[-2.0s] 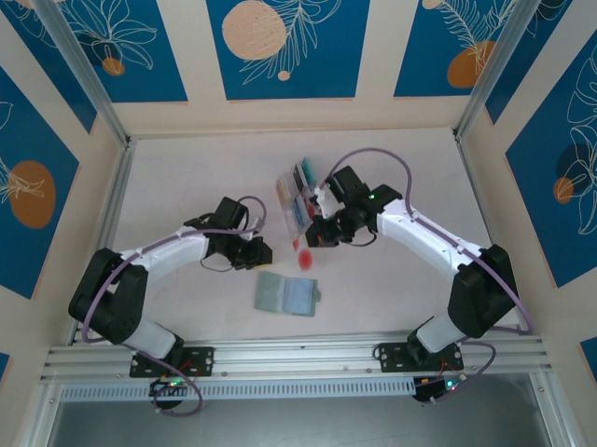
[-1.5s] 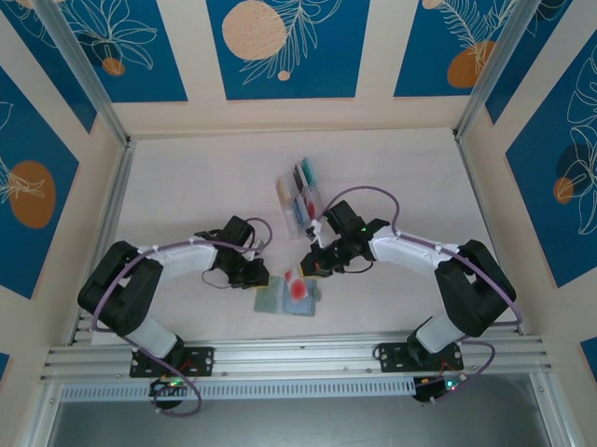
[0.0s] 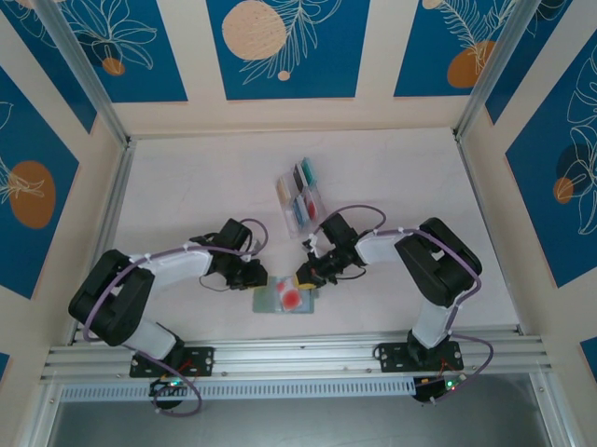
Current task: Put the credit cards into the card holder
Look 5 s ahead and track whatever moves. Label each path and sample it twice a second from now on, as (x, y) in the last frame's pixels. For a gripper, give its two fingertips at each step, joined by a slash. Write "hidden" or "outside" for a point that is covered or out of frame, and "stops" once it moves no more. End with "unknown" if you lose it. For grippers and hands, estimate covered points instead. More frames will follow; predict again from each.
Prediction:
white card with red circles: (289, 294) (287, 293) (286, 292) (283, 292) (280, 292) (279, 293) (278, 295) (277, 291) (274, 291) (268, 293) (266, 294)
robot's left gripper: (262, 285)/(266, 284) (254, 292)/(259, 291) (254, 293)/(258, 293) stops
robot's right gripper: (295, 285)/(295, 286) (294, 286)/(294, 286) (292, 284)/(292, 284) (289, 283)/(289, 283) (285, 283)/(285, 283) (284, 283)/(284, 283) (283, 285)/(283, 285) (283, 280)/(283, 280) (279, 282)/(279, 282) (274, 284)/(274, 284) (272, 286)/(273, 286)

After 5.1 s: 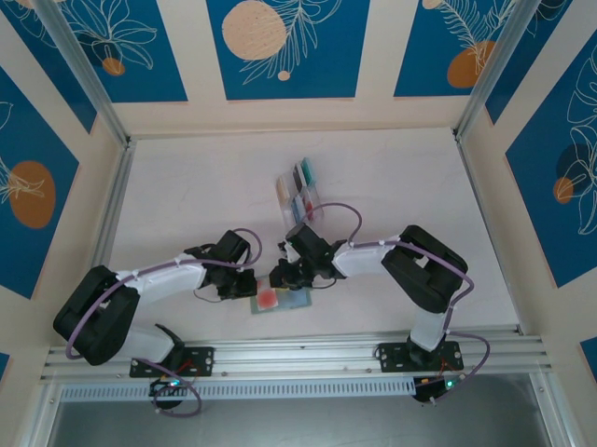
white card with red circles: (266, 294) (267, 292) (267, 292) (267, 292) (274, 291) stops
robot's left gripper: (252, 295)/(254, 295) (252, 295)/(255, 294) (252, 295)/(255, 295) (253, 295)/(255, 295) (259, 295)/(262, 294) (260, 295)/(264, 294) (258, 295)/(266, 292) (245, 294)/(255, 289) (247, 275)/(257, 269) (267, 230)/(274, 225) (285, 213)/(291, 208)
robot's right gripper: (270, 285)/(274, 286) (273, 269)/(281, 268) (286, 282)/(296, 279) (291, 280)/(291, 280) (287, 274)/(287, 274) (266, 281)/(270, 281) (260, 270)/(272, 272) (271, 284)/(271, 284) (266, 287)/(271, 287) (302, 196)/(312, 197) (304, 200)/(313, 200)

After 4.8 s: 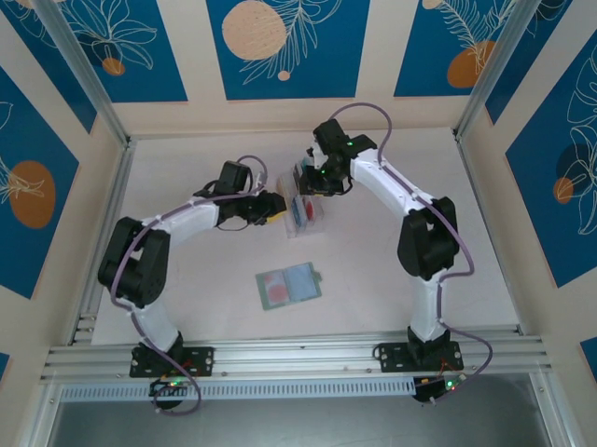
robot's left gripper: (281, 214)/(287, 209) (286, 215)/(292, 210) (289, 213)/(294, 209) (290, 212)/(295, 207) (291, 213)/(295, 209) (292, 213)/(297, 209) (293, 213)/(297, 209) (293, 213)/(297, 209) (292, 213)/(297, 209) (294, 204)/(297, 202) (306, 195)/(307, 194)
robot's right gripper: (304, 193)/(312, 193) (303, 200)/(312, 200) (297, 203)/(307, 203) (295, 207)/(305, 207) (293, 206)/(302, 207) (293, 205)/(299, 206) (293, 205)/(302, 206) (293, 205)/(302, 206) (298, 203)/(298, 203) (311, 200)/(311, 200) (315, 197)/(316, 197)

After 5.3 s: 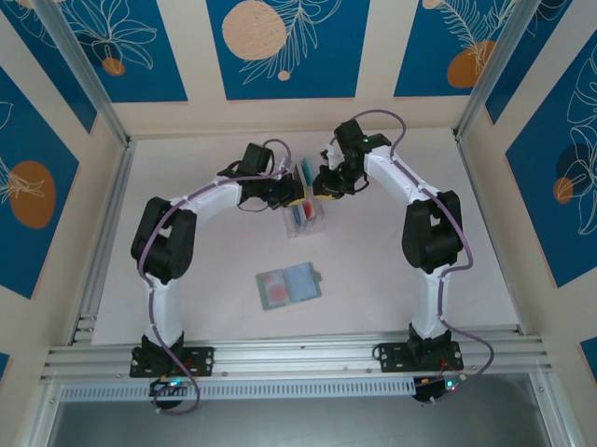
robot's right gripper: (314, 196)/(318, 197) (305, 201)/(311, 202) (304, 204)/(310, 203) (308, 202)/(316, 201) (306, 201)/(313, 201) (305, 204)/(312, 203) (304, 205)/(308, 204) (309, 204)/(309, 204) (315, 195)/(315, 195) stops

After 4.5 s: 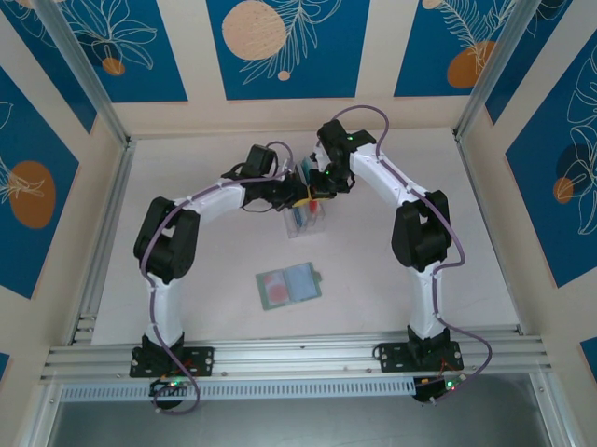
white card with red circles: (312, 202) (312, 202) (312, 203) (312, 203) (312, 203) (313, 202) (313, 200) (319, 193) (318, 204) (305, 244) (296, 275)
robot's left gripper: (311, 200)/(312, 199) (313, 200)/(314, 199) (311, 205)/(313, 205) (312, 206)/(313, 205) (312, 206)/(313, 205) (311, 206)/(313, 205) (309, 201)/(310, 199) (304, 200)/(306, 198) (283, 217)/(286, 215) (277, 264)/(281, 263) (268, 280)/(272, 279)
robot's right gripper: (315, 198)/(316, 198) (316, 197)/(316, 197) (312, 196)/(316, 196) (314, 196)/(314, 196) (315, 196)/(315, 196) (315, 193)/(316, 193) (315, 193)/(316, 193) (322, 191)/(322, 191) (328, 185)/(328, 185) (311, 245)/(311, 245) (301, 268)/(301, 268)

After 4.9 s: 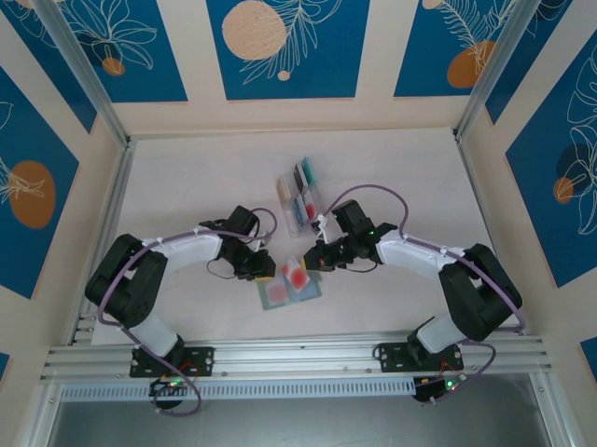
white card with red circles: (296, 274) (295, 278) (295, 281) (292, 280) (289, 280) (285, 285) (282, 286) (278, 287) stops
robot's left gripper: (270, 278)/(274, 277) (267, 281)/(271, 281) (267, 282)/(271, 281) (267, 282)/(271, 281) (267, 282)/(271, 281) (268, 282)/(272, 281) (268, 282)/(272, 281) (266, 278)/(266, 278) (262, 287)/(262, 287) stops
robot's right gripper: (302, 267)/(302, 267) (302, 272)/(302, 272) (302, 275)/(302, 275) (300, 276)/(301, 276) (298, 274)/(298, 274) (295, 281)/(295, 281) (290, 285)/(290, 285) (290, 284)/(290, 284) (286, 279)/(286, 279) (286, 277)/(290, 278) (284, 282)/(286, 282)

